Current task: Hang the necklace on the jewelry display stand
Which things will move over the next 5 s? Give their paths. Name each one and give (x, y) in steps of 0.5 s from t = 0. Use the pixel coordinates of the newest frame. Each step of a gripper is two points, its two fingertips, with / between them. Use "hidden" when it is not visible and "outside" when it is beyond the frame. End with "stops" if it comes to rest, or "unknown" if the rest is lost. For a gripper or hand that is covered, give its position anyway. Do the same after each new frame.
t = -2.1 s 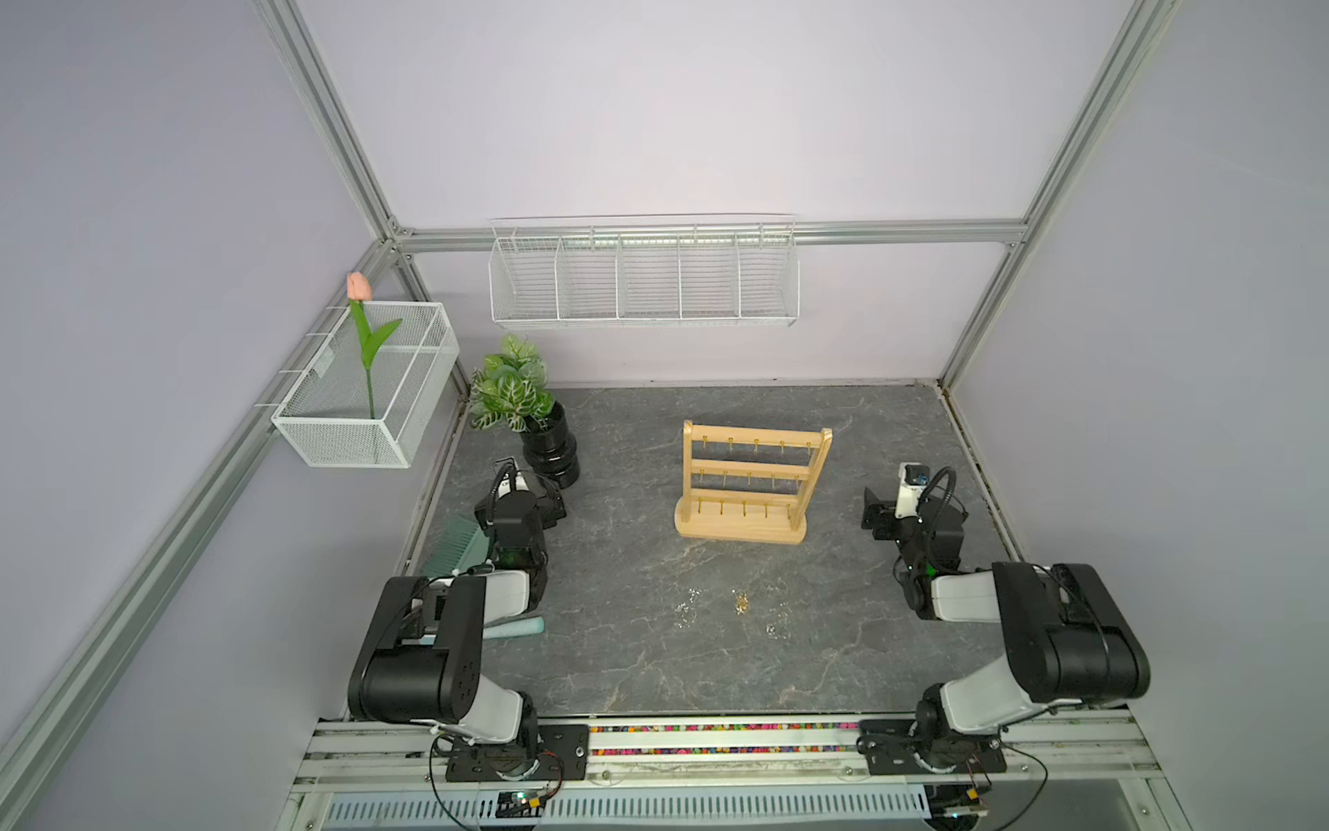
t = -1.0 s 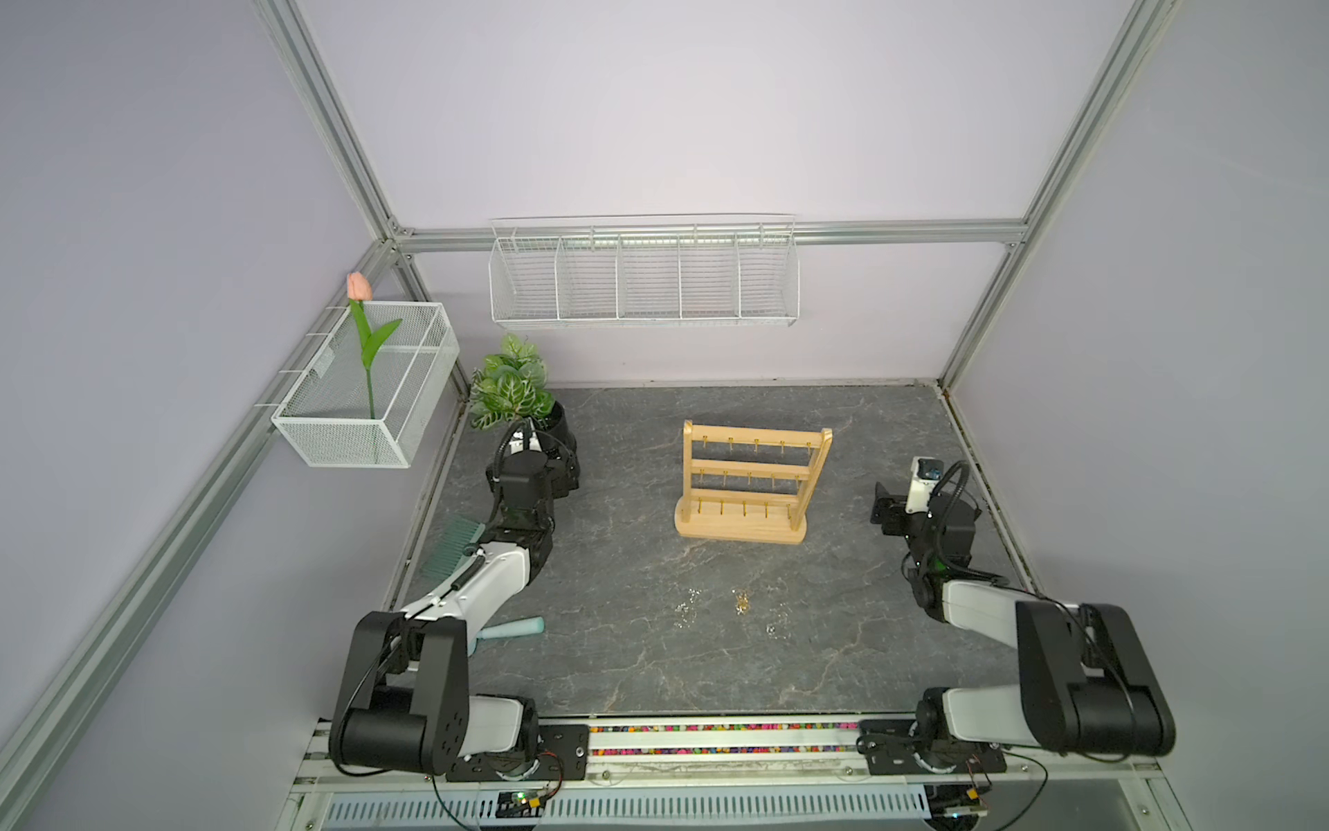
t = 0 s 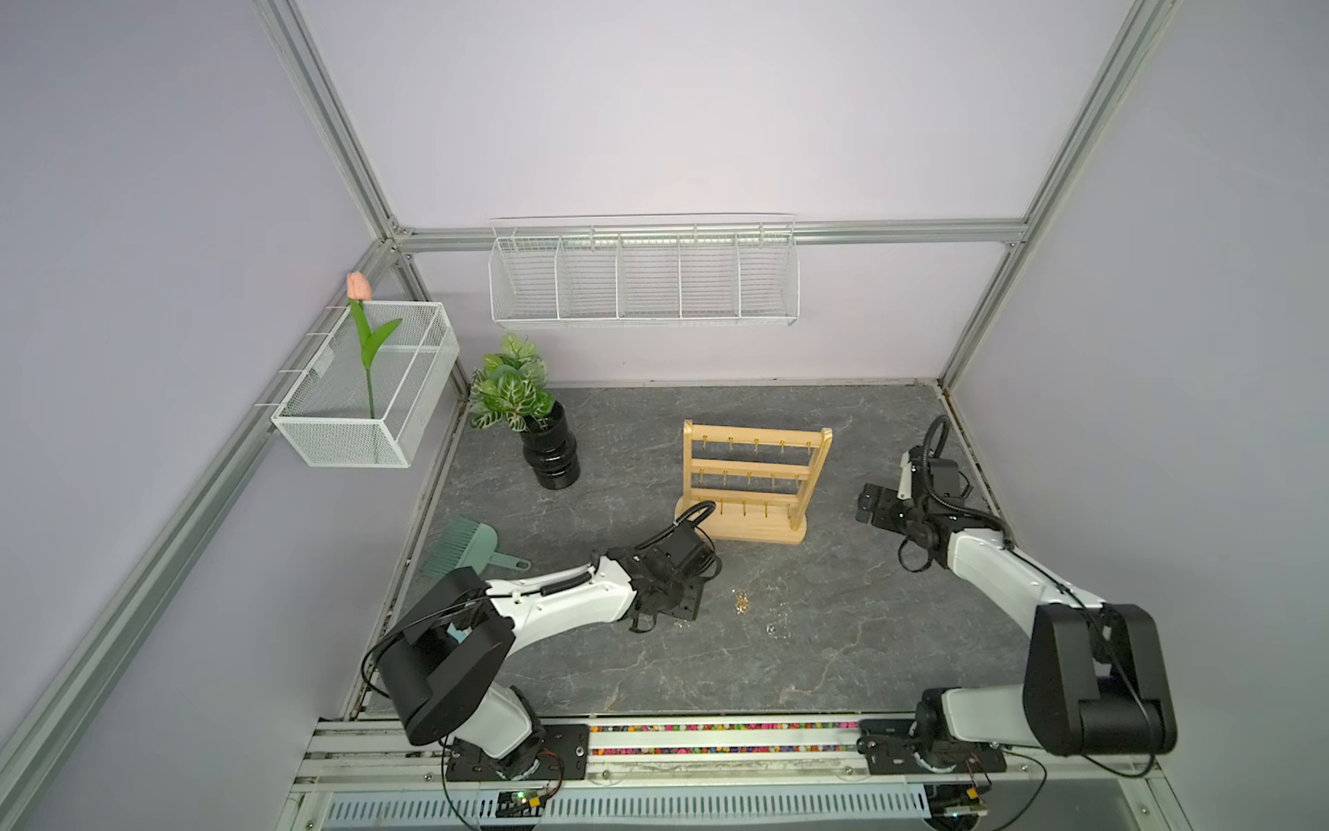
robot's left gripper: (665, 590)/(694, 598) (685, 588)/(704, 595) (689, 594)/(701, 599) (695, 597)/(696, 598) (694, 598)/(694, 598) (696, 587)/(696, 587) (695, 571)/(695, 571) (702, 534)/(702, 534) (702, 508)/(703, 508) stops
robot's right gripper: (860, 499)/(908, 512) (862, 501)/(910, 514) (862, 501)/(909, 514) (864, 496)/(912, 509) (863, 497)/(911, 510) (861, 499)/(909, 511) (857, 499)/(907, 508) (819, 529)/(858, 522) (736, 564)/(751, 549) (707, 546)/(716, 534) (696, 545)/(702, 535)

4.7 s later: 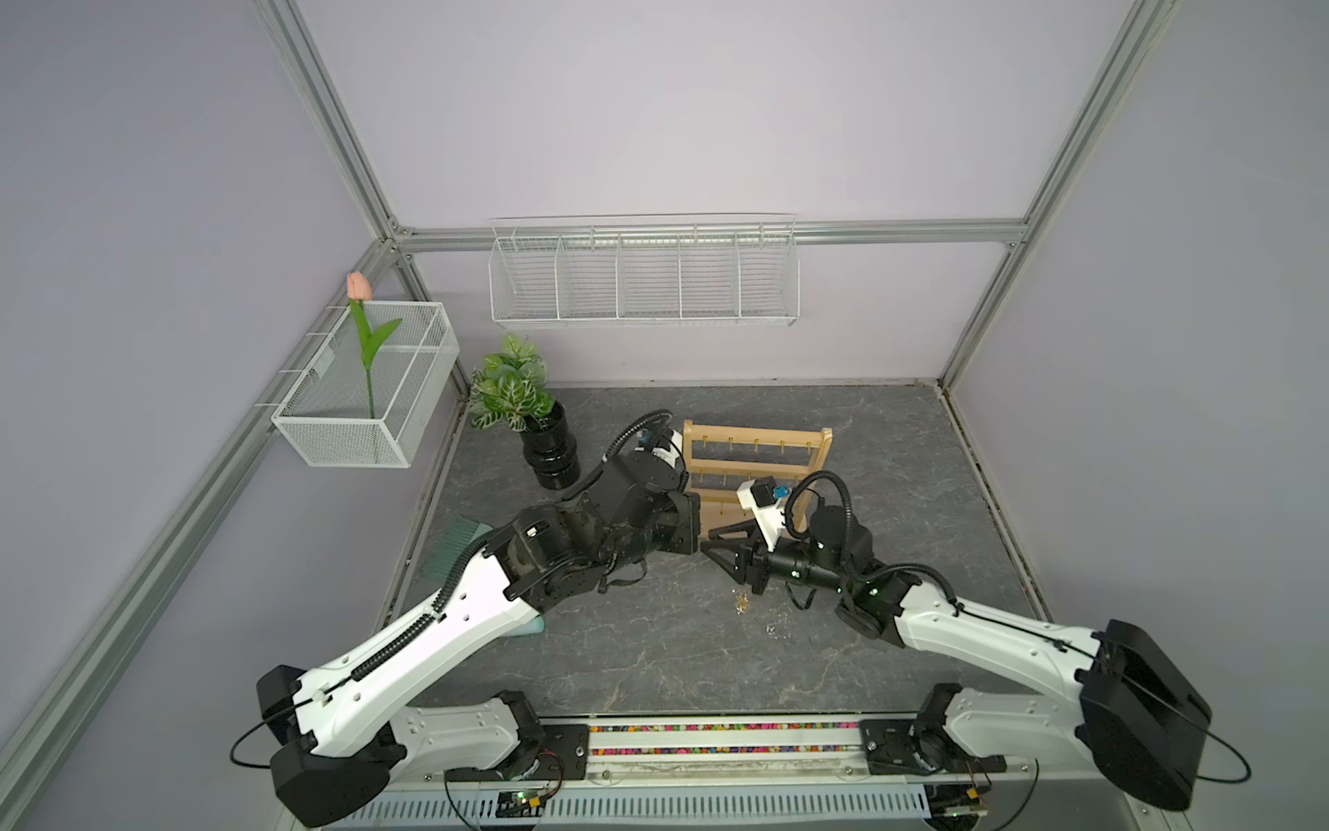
robot's right gripper: (700, 546)/(708, 536) (692, 546)/(699, 536) (684, 530)/(690, 523) (679, 532)/(685, 523) (674, 536)/(679, 527) (673, 535)/(676, 528) stops

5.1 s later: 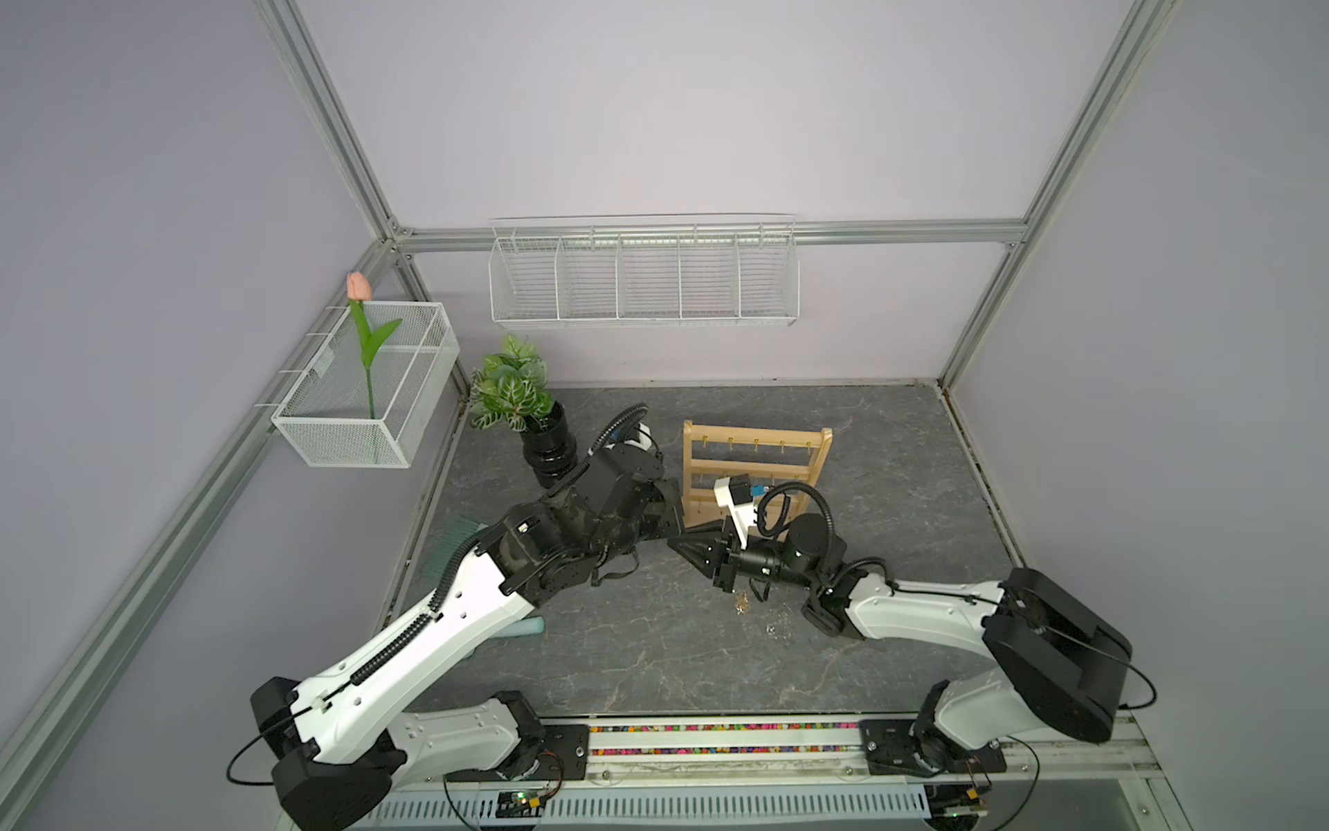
robot's left gripper: (676, 495)/(676, 495) (671, 495)/(671, 495) (670, 494)/(670, 494) (667, 501)/(680, 499) (644, 501)/(666, 496) (640, 530)/(659, 530) (655, 535)/(672, 535) (656, 530)/(670, 531) (656, 529)/(666, 529) stops
robot's right gripper: (667, 540)/(669, 536) (667, 545)/(669, 539) (669, 544)/(670, 543) (667, 543)/(668, 542) (664, 530)/(664, 529) (668, 512)/(669, 511) (669, 507)/(670, 506) (666, 504)/(667, 504) (663, 503)/(663, 503) stops

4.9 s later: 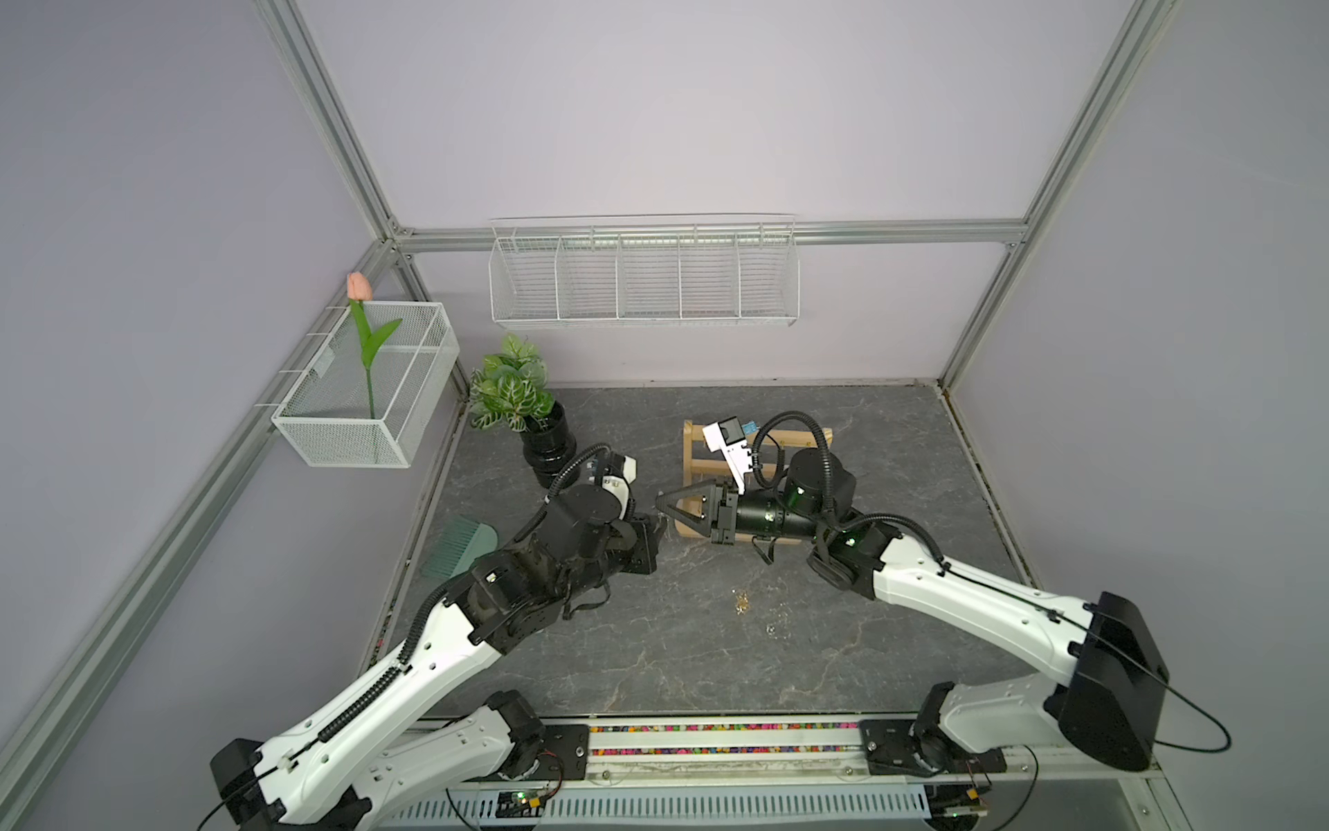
robot's left gripper: (655, 522)/(665, 522) (648, 517)/(658, 517) (651, 515)/(655, 515) (648, 512)/(649, 512) (640, 501)/(641, 501) (650, 487)/(651, 487) (654, 472)/(654, 472) (657, 470)/(658, 470) stops

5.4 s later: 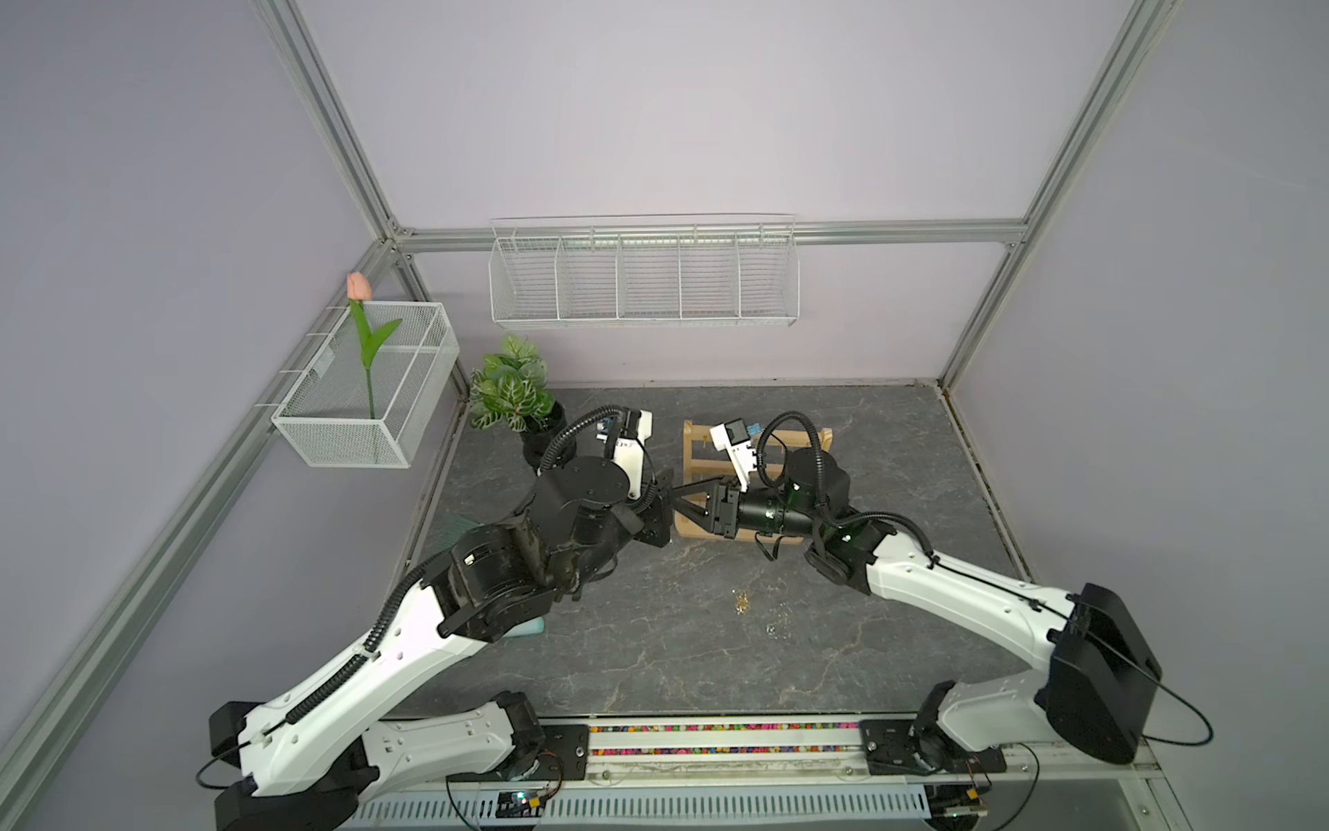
thin silver necklace: hidden hidden hidden (672, 502) (674, 503) (673, 504) (676, 494) (682, 489) (690, 472) (698, 455) (700, 455)
robot's left gripper: (670, 472)/(671, 472) (671, 470)/(672, 470) (667, 466)/(668, 466) (669, 465)/(669, 465) (679, 469)/(679, 469) (677, 465)/(677, 465) (672, 465)/(672, 465) (675, 463)/(675, 463) (685, 462)/(685, 462) (679, 452)/(679, 452) (680, 445)/(680, 445)
robot's right gripper: (664, 498)/(668, 495) (651, 499)/(657, 495) (657, 496)/(661, 493) (669, 485)/(670, 484) (670, 484)/(674, 481) (659, 491)/(660, 490) (681, 474)/(682, 473) (689, 482)/(690, 481) (710, 465)/(712, 464) (708, 452)/(710, 452) (714, 446)/(717, 445)

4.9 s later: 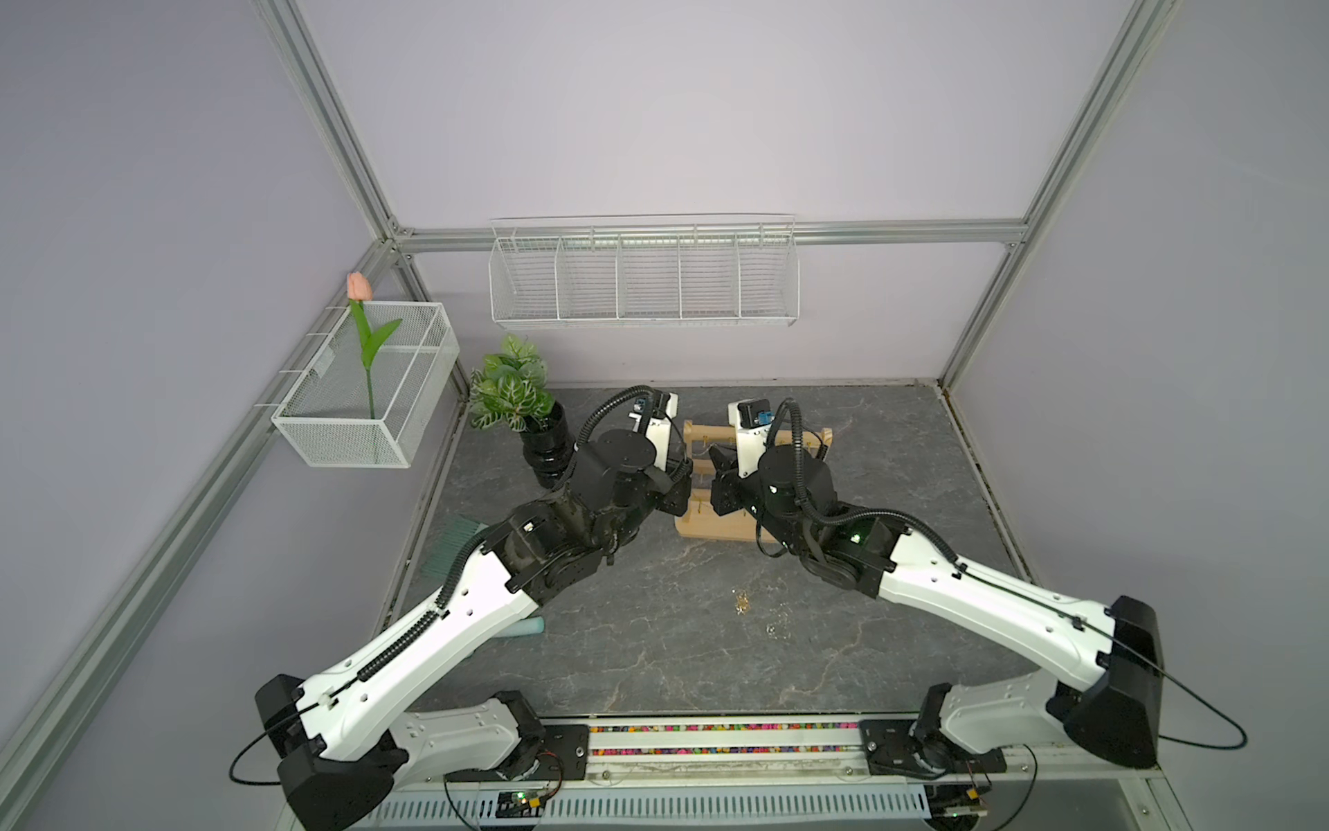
thin silver necklace: (700, 457) (702, 451) (703, 450) (706, 449) hidden hidden hidden hidden hidden hidden (731, 472)
robot's left gripper: (682, 447)/(682, 447) (679, 438)/(680, 438) (679, 434)/(680, 434) (683, 434)/(684, 434) (688, 433)/(689, 433) (694, 433)/(694, 433) (701, 436)/(701, 437) (713, 431)/(713, 431) stops
robot's right gripper: (711, 448)/(713, 447) (713, 444)/(716, 443) (713, 443)/(715, 443) (716, 440)/(718, 440) (717, 445)/(720, 445) (714, 445)/(720, 445) (719, 452)/(734, 451) (710, 462)/(733, 456) (709, 457)/(729, 450) (712, 465)/(731, 456) (750, 460)/(771, 451)

